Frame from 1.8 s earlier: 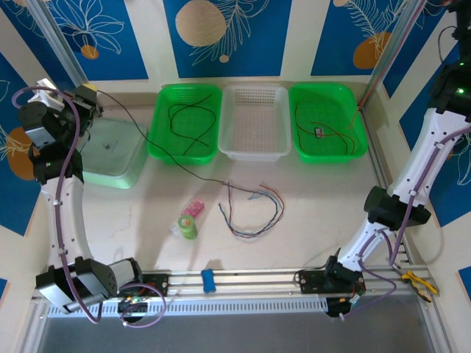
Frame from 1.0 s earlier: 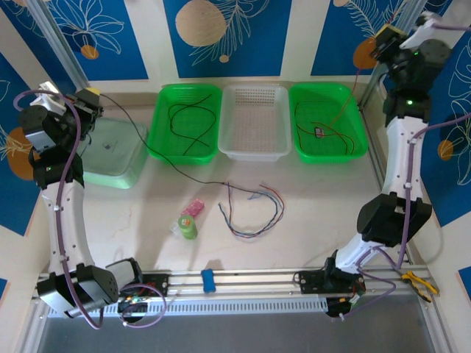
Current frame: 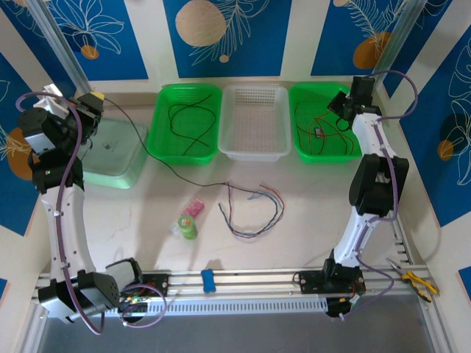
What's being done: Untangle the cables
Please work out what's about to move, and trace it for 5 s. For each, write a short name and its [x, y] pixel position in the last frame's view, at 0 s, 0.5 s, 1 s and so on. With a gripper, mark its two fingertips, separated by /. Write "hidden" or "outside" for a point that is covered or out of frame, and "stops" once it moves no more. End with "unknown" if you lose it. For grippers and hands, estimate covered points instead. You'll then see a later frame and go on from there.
black cable: [163, 161] [164, 163] [160, 150] [156, 133] [151, 108] [145, 69] [155, 63] [169, 56] [181, 95] [189, 129] [190, 132]
robot's left gripper: [102, 96]/[102, 95] [104, 99]/[104, 99] [96, 83]/[96, 83] [78, 43]/[78, 43] [85, 18]/[85, 18] outside outside outside [168, 49]/[168, 49] [183, 113]/[184, 113] [188, 134]/[198, 132]
robot's right gripper: [338, 105]/[338, 105] [336, 131]/[336, 131] [343, 141]/[346, 144] [336, 128]/[349, 143] [327, 111]/[341, 131] [307, 117]/[313, 136] [308, 113]/[314, 132] [318, 106]/[324, 126] [313, 110]/[320, 128] [296, 133]/[304, 151] [295, 146]/[305, 162]

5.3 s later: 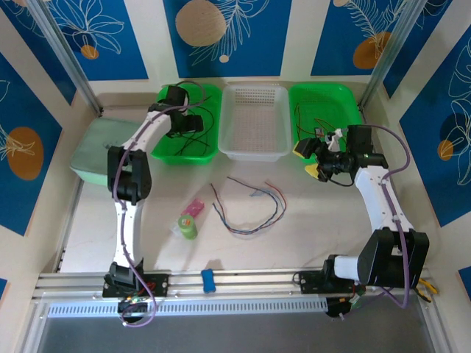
robot's left gripper: [181, 131]/[199, 128] [173, 110]/[195, 107] [171, 144]/[190, 140] [182, 166]/[198, 161] [183, 165]/[199, 160] [183, 165]/[199, 160] [185, 165]/[201, 160] stops
robot's right gripper: [294, 152]/[306, 168] [287, 164]/[301, 176] [269, 186]/[280, 188] [269, 195]/[274, 195] [257, 190]/[263, 188] [268, 196]/[274, 195] [267, 197]/[273, 195] [260, 189]/[266, 185] [258, 187]/[263, 182] [258, 192]/[262, 187] [256, 192]/[261, 186]

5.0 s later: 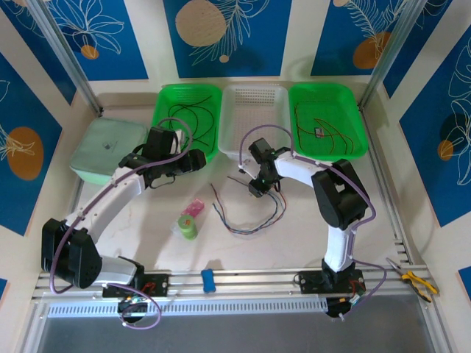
black cable: [252, 210] [252, 210] [252, 210] [252, 209] [251, 208] [250, 207] [247, 203] [242, 196] stops
blue cable: [253, 215] [253, 215] [253, 215] [253, 215] [252, 214] [250, 214] [248, 212] [244, 207] stops
red cable: [254, 214] [254, 214] [254, 214] [254, 214] [253, 215] [252, 215] [248, 213] [241, 208] stops
pale blue cable: [254, 213] [254, 213] [254, 213] [254, 213] [253, 214] [252, 214] [249, 212] [243, 207] stops
robot's left gripper: [188, 166]/[203, 161] [188, 166]/[204, 162] [189, 165]/[205, 161] [190, 165]/[206, 161] [191, 164]/[206, 160] [191, 164]/[207, 160] [192, 162]/[208, 158] [198, 155]/[215, 151] [221, 155]/[235, 151] [239, 148]/[244, 146] [243, 148]/[244, 148]
robot's right gripper: [256, 192]/[261, 186] [258, 190]/[258, 190] [259, 189]/[261, 186] [260, 191]/[265, 186] [261, 194]/[264, 190] [261, 192]/[261, 192] [256, 175]/[256, 175] [256, 168]/[256, 168] [253, 168]/[253, 168] [253, 170]/[253, 170] [264, 169]/[270, 165]

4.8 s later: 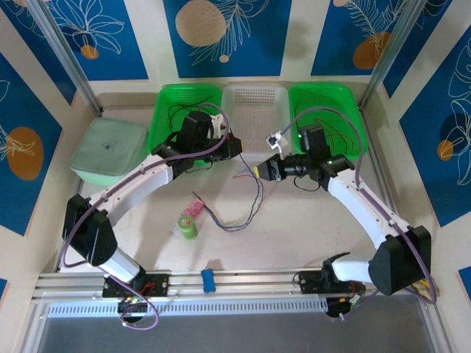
black cable: [241, 194] [241, 194] [241, 193] [240, 193] [240, 193] [238, 190] [236, 187] [236, 186] [236, 185] [237, 182] [246, 165]
blue cable: [242, 206] [242, 206] [241, 206] [241, 206] [240, 204] [238, 202] [236, 200] [236, 200] [236, 199] [237, 197] [247, 184]
robot's left gripper: [243, 148]/[244, 148] [243, 149]/[243, 149] [241, 148]/[241, 148] [241, 149]/[241, 149] [239, 148]/[240, 148] [232, 145]/[233, 145] [233, 141]/[233, 141] [234, 141]/[235, 141] [237, 141]/[237, 141] [237, 140]/[238, 140] [243, 118]/[243, 118]
robot's right gripper: [255, 170]/[260, 167] [270, 177]/[276, 172] [265, 185]/[269, 178] [259, 184]/[262, 175] [257, 179]/[257, 179] [272, 177]/[272, 177] [274, 173]/[283, 163] [251, 175]/[256, 158] [233, 177]/[233, 162] [232, 168]/[231, 164] [240, 154]/[240, 154]

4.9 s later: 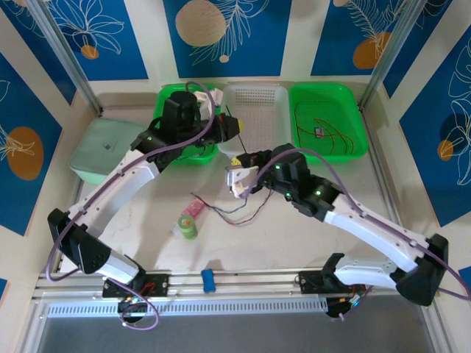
black cable: [240, 171] [271, 141] [261, 131] [259, 128] [243, 129] [225, 133] [210, 139] [168, 153] [164, 141] [170, 122] [177, 103]
blue cable: [238, 188] [280, 166] [288, 149] [303, 142] [316, 136] [328, 133] [341, 137] [366, 163] [366, 169] [360, 168] [353, 168]
robot's left gripper: [241, 126]/[241, 126] [246, 100]/[247, 100] [233, 106]/[233, 106] [203, 113]/[203, 112] [168, 113]/[168, 113] [139, 119]/[140, 119] [122, 122]/[123, 122] [109, 120]/[109, 119] [122, 85]/[123, 85] [113, 13]/[113, 12] [144, 37]/[144, 37]
robot's right gripper: [235, 160]/[235, 160] [275, 129]/[275, 129] [309, 118]/[309, 118] [335, 114]/[335, 114] [362, 115]/[362, 115] [376, 118]/[376, 118] [394, 121]/[394, 121] [401, 126]/[402, 126] [395, 125]/[396, 125] [391, 126]/[391, 126] [385, 123]/[386, 123]

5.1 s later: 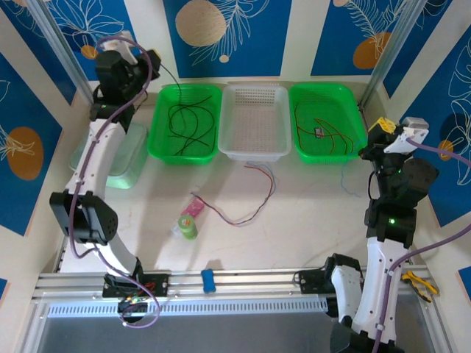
black cable: [178, 99] [186, 131] stops
blue cable: [352, 168] [331, 157] [342, 155] [325, 138] [325, 115] [293, 94] [260, 68] [250, 107] [248, 130] stops
robot's left gripper: [154, 53]/[155, 53] [180, 113]/[180, 113] [181, 133]/[192, 128] [175, 120]/[189, 115] [171, 117]/[186, 112] [175, 136]/[190, 130] [173, 156]/[188, 149] [169, 164]/[184, 157] [172, 167]/[187, 160] [176, 166]/[192, 161] [190, 172]/[207, 170]
robot's right gripper: [383, 120]/[383, 120] [378, 116]/[378, 116] [369, 109]/[369, 109] [370, 86]/[370, 86] [366, 57]/[366, 57] [337, 20]/[338, 20] [284, 4]/[284, 4] [256, 81]/[256, 81] [256, 105]/[273, 107] [266, 88]/[289, 93] [285, 161]/[302, 166]

